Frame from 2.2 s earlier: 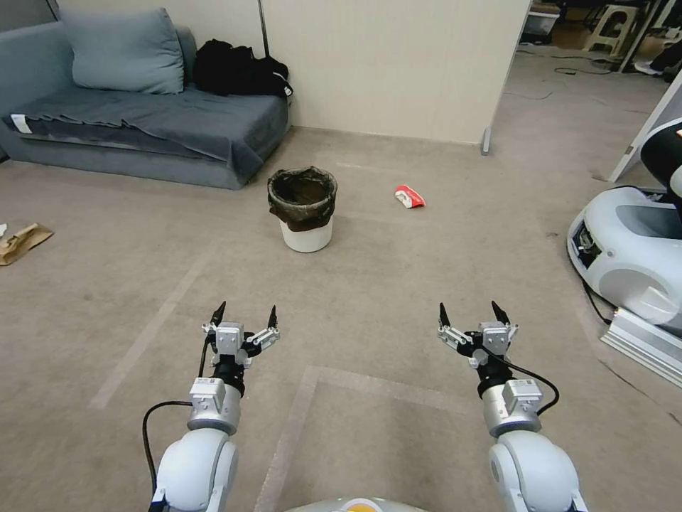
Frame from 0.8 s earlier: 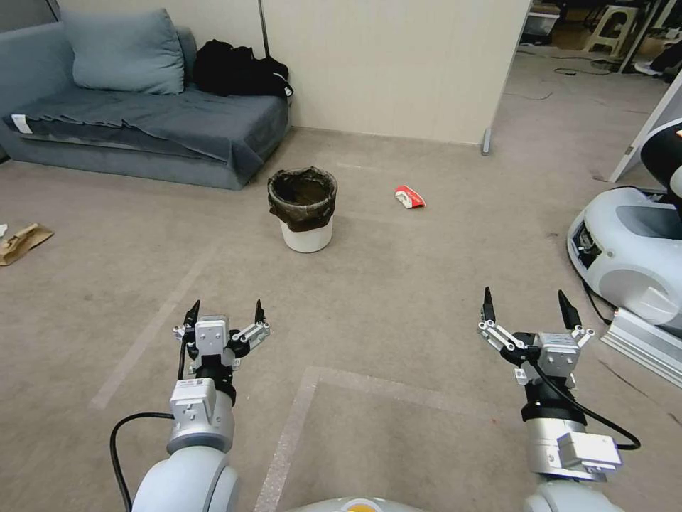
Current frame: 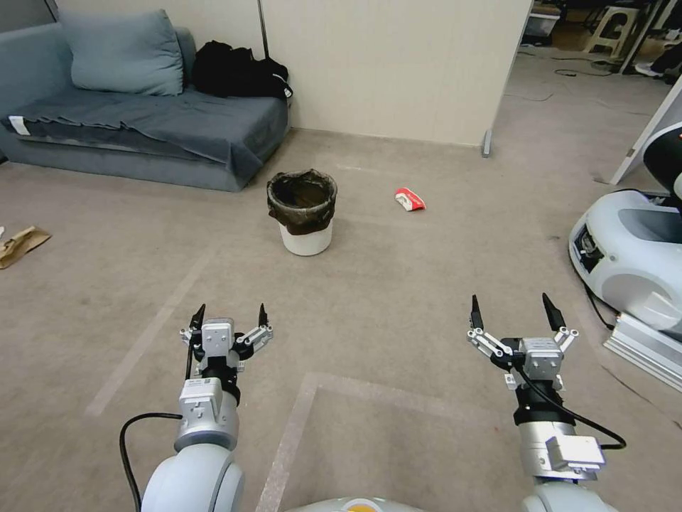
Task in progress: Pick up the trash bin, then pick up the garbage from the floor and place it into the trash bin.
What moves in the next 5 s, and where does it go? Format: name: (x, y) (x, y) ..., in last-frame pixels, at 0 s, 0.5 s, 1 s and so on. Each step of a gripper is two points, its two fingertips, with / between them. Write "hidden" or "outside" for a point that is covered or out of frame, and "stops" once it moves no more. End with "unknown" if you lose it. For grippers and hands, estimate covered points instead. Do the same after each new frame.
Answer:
white trash bin with black liner: (303, 212) (299, 241) (293, 280) (289, 307) (289, 310) stops
crushed red and white paper cup: (410, 199) (418, 221) (426, 250) (431, 269) stops
robot's left gripper: (204, 306)/(261, 304) (201, 307)/(258, 304) (199, 306)/(257, 304) (199, 307)/(256, 304) (202, 306)/(259, 302) (226, 286)/(271, 278) (218, 289)/(260, 278) (225, 309)/(260, 298) (245, 323)/(259, 317) (253, 325)/(254, 325) (247, 313)/(247, 313)
robot's right gripper: (542, 296)/(475, 298) (543, 298)/(476, 299) (542, 299)/(475, 300) (544, 295)/(476, 296) (543, 295)/(475, 297) (544, 285)/(476, 287) (528, 293)/(465, 296) (523, 297)/(461, 300) (522, 298)/(460, 302) (536, 281)/(470, 284) (540, 267)/(472, 271)

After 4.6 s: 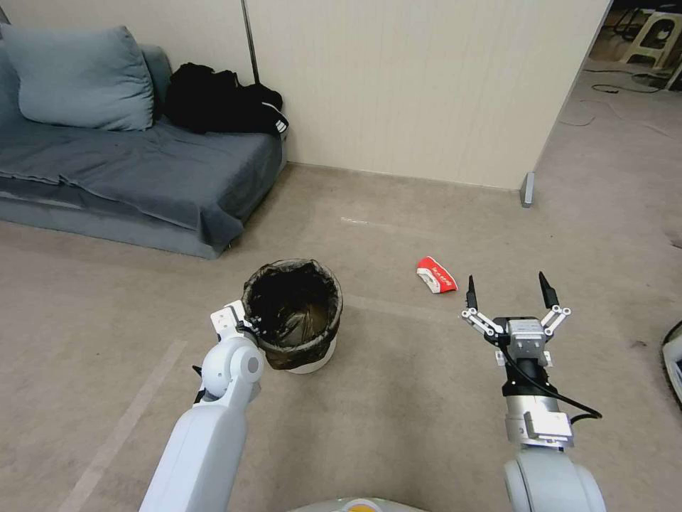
white trash bin with black liner: (293, 316) (288, 313) (290, 325) (294, 328) (296, 330) (296, 331) (296, 331) (294, 334) (292, 337) stops
crushed red and white paper cup: (436, 275) (433, 273) (433, 273) (433, 283) (436, 299) (440, 310) stops
robot's left gripper: (253, 327)/(255, 326) (240, 311)/(241, 310) (232, 318)/(232, 318) (236, 322)/(237, 321) (238, 323)/(239, 323) (239, 324)/(239, 324) (241, 321)/(241, 321) (238, 327)/(239, 327) (231, 331)/(231, 331) stops
robot's right gripper: (539, 276)/(472, 280) (536, 267)/(469, 272) (530, 272)/(464, 276) (521, 276)/(457, 280) (517, 275)/(454, 280) (517, 273)/(453, 278) (505, 255)/(446, 264) (467, 236)/(424, 245) (428, 279)/(398, 296) (449, 301)/(420, 316) (457, 304)/(427, 317)

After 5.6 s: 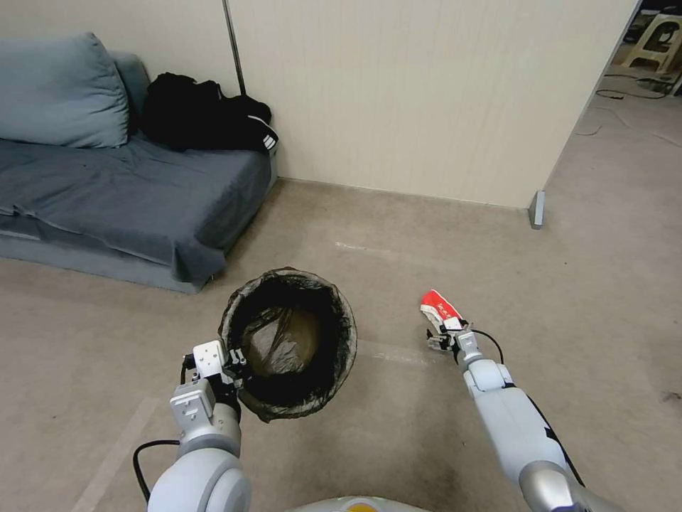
white trash bin with black liner: (288, 343) (289, 345) (290, 343) (294, 347) (299, 351) (300, 352) (300, 351) (303, 349) (299, 351) (294, 353) (293, 354)
crushed red and white paper cup: (441, 313) (441, 311) (433, 314) (416, 273) (363, 254) (304, 321) (305, 338) (299, 357) (287, 369) (281, 371) (279, 371)
robot's left gripper: (229, 336)/(230, 336) (230, 337)/(230, 337) (231, 336)/(231, 336) (236, 338)/(236, 338) (243, 343)/(243, 343) (246, 343)/(246, 342) (244, 341)/(245, 341) (248, 337)/(248, 337) (246, 338)/(246, 338) (240, 343)/(240, 343) (237, 342)/(238, 342)
robot's right gripper: (459, 319)/(428, 330) (451, 318)/(436, 323) (437, 322)/(437, 322) (438, 310)/(437, 310) (385, 257)/(385, 257) (317, 343)/(317, 343) (326, 352)/(326, 353) (332, 339)/(314, 359) (344, 306)/(304, 349) (447, 285)/(393, 297) (449, 311)/(399, 318)

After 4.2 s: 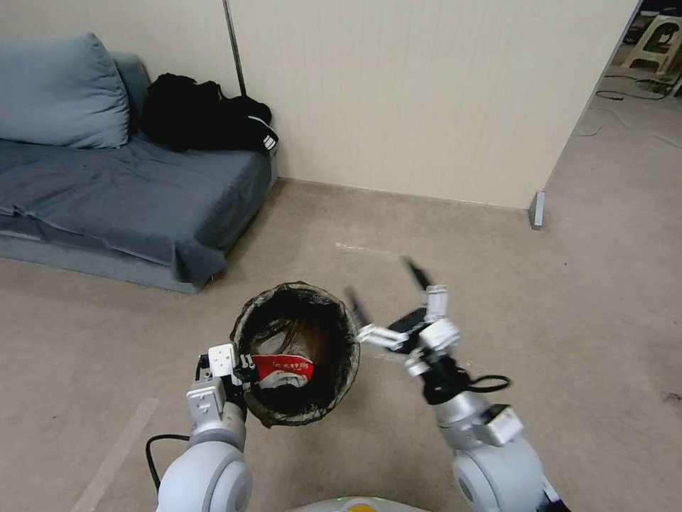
crumpled brown paper bag: hidden hidden hidden hidden (162, 233) (209, 222) (288, 205) (321, 201) (324, 205) (327, 209) (324, 251)
robot's right gripper: (379, 269)/(327, 307) (449, 303)/(398, 311) (454, 307)/(404, 313) (457, 302)/(407, 308) (456, 297)/(405, 304) (454, 296)/(402, 304) stops

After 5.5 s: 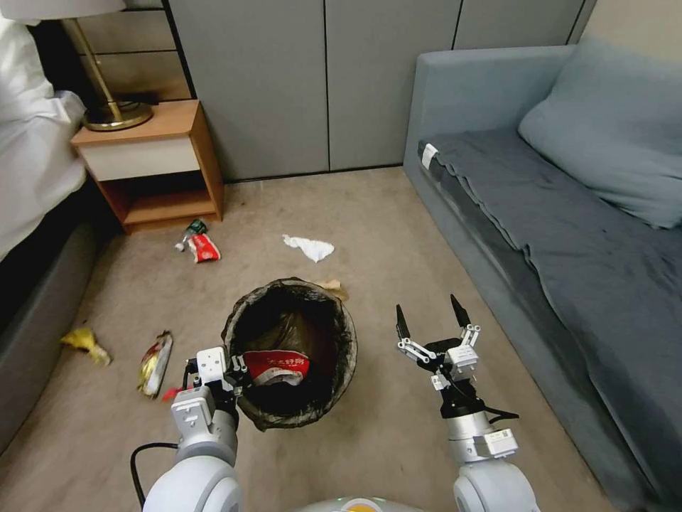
crumpled brown paper bag: (321, 292) hidden hidden hidden hidden hidden (341, 362) (369, 364) (395, 367) (400, 369) (400, 371)
robot's right gripper: (450, 298)/(399, 308) (449, 295)/(398, 306) (448, 293)/(396, 305) (451, 245)/(399, 258) (425, 228)/(379, 241) (423, 227)/(378, 241) (419, 231)/(375, 246) (400, 248)/(360, 267) (386, 281)/(355, 307) (394, 307)/(370, 335) (404, 329)/(382, 358)

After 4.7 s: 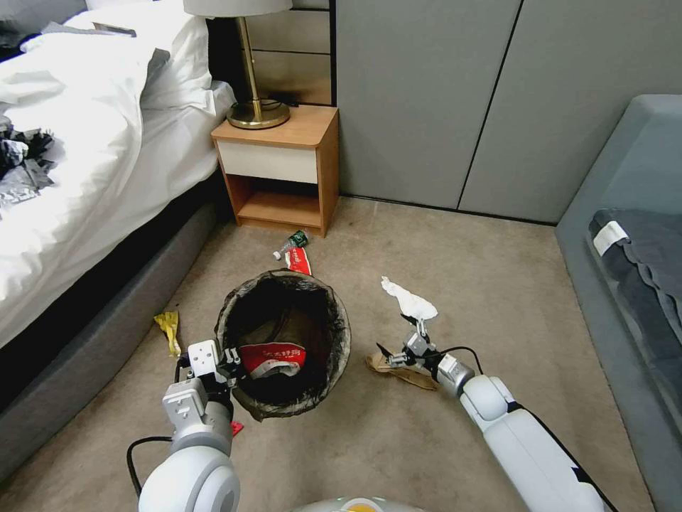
white trash bin with black liner: (282, 343) (282, 346) (283, 344) (284, 342) (285, 341) (286, 341) (286, 345) (288, 347) (290, 347) (291, 349) (294, 352)
crumpled brown paper bag: (400, 369) (400, 372) (400, 375) (401, 376) (402, 373) (402, 363) (385, 295) (343, 307) (318, 351) (306, 362) (296, 361)
robot's right gripper: (399, 313)/(376, 341) (405, 337)/(384, 366) (407, 349)/(387, 377) (400, 356)/(387, 373) (394, 360)/(392, 362) (394, 353)/(393, 353) (387, 286)/(387, 286) (348, 267)/(348, 267) (317, 337)/(317, 337) (310, 350)/(310, 350) (299, 342)/(290, 349)

